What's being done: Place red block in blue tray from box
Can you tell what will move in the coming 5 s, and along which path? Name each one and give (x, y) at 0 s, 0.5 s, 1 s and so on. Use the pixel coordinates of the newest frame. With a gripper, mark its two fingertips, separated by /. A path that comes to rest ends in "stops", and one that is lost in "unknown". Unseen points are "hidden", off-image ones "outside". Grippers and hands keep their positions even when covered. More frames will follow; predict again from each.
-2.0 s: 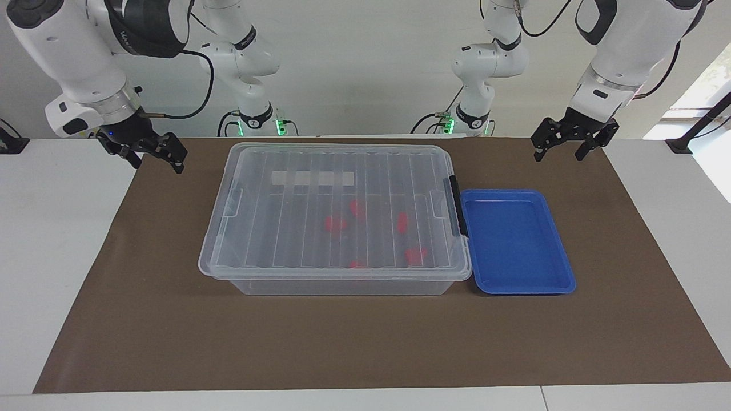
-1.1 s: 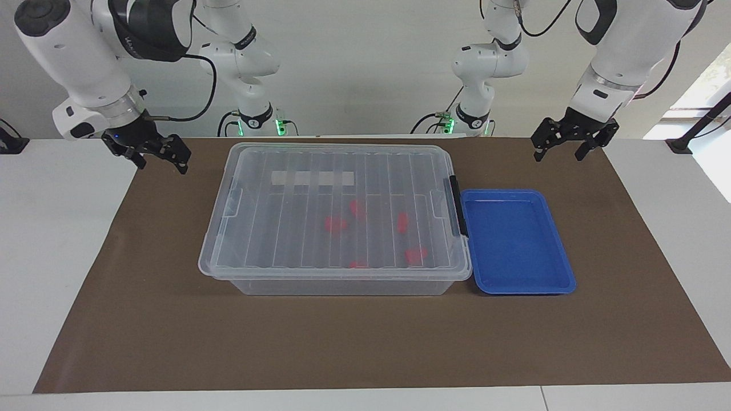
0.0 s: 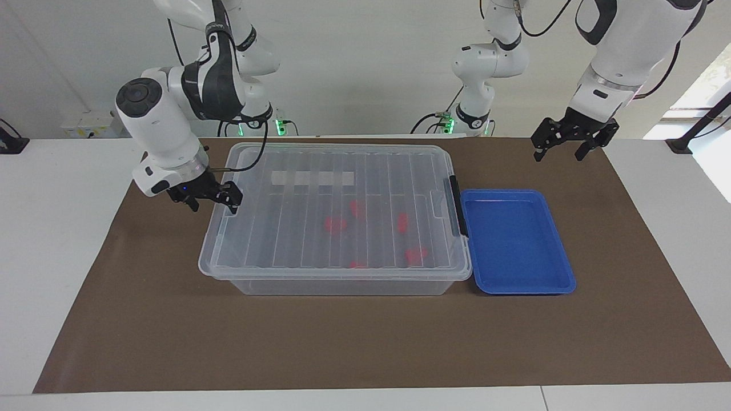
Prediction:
clear plastic lid: (338, 204) (337, 204) (325, 203) (304, 202) (283, 201) (268, 201) (257, 201) (251, 201) stops
robot's left gripper: (541, 157)/(580, 156) (541, 157)/(580, 156) (541, 157)/(580, 156) (541, 157)/(580, 156) (541, 157)/(579, 156) (531, 156)/(570, 156) (473, 170)/(511, 170) (410, 197)/(443, 196) (395, 210)/(425, 210) (389, 221)/(415, 221) (393, 221)/(404, 221)
robot's right gripper: (197, 208)/(233, 210) (197, 208)/(232, 211) (178, 208)/(213, 210) (153, 207)/(189, 208) (132, 205)/(169, 204) (118, 203)/(154, 201) (107, 202)/(144, 199) (101, 200)/(138, 198) (103, 199)/(141, 197) (126, 186)/(166, 185) (132, 174)/(173, 174)

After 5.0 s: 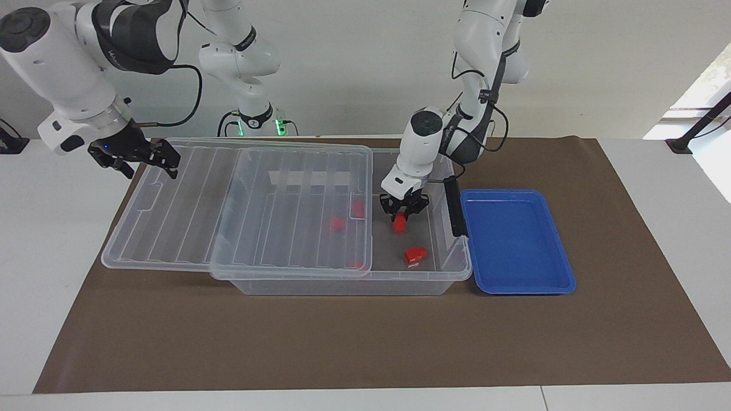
clear plastic lid: (249, 201) (249, 201) (249, 201) (249, 201) (249, 201) (249, 201) (261, 202) (287, 203) (308, 203) (324, 203) (330, 203)
red block: (400, 223) (412, 202) (456, 190) (524, 209) (520, 233) stops
robot's left gripper: (393, 221)/(404, 221) (404, 202)/(416, 202) (448, 187)/(460, 185) (520, 205)/(532, 204) (516, 232)/(526, 231) (509, 232)/(529, 231) (524, 222)/(557, 220) (550, 184)/(588, 182) (551, 154)/(589, 152) stops
robot's right gripper: (132, 174)/(173, 175) (141, 172)/(183, 172) (138, 178)/(176, 177) (111, 182)/(116, 181) (114, 197)/(115, 197) (125, 201)/(125, 201) (140, 204)/(140, 204) (163, 209)/(163, 209) (185, 210)/(185, 210) (201, 211)/(202, 211) (209, 211)/(210, 211)

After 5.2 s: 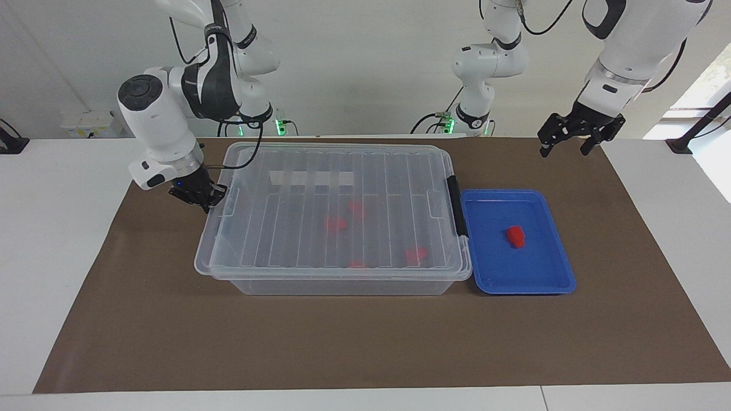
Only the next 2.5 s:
robot's right gripper: (209, 211)/(210, 211) (210, 211)/(210, 211) (214, 210)/(214, 210) (200, 190)/(200, 190) (161, 165)/(177, 167) (151, 157)/(190, 162)

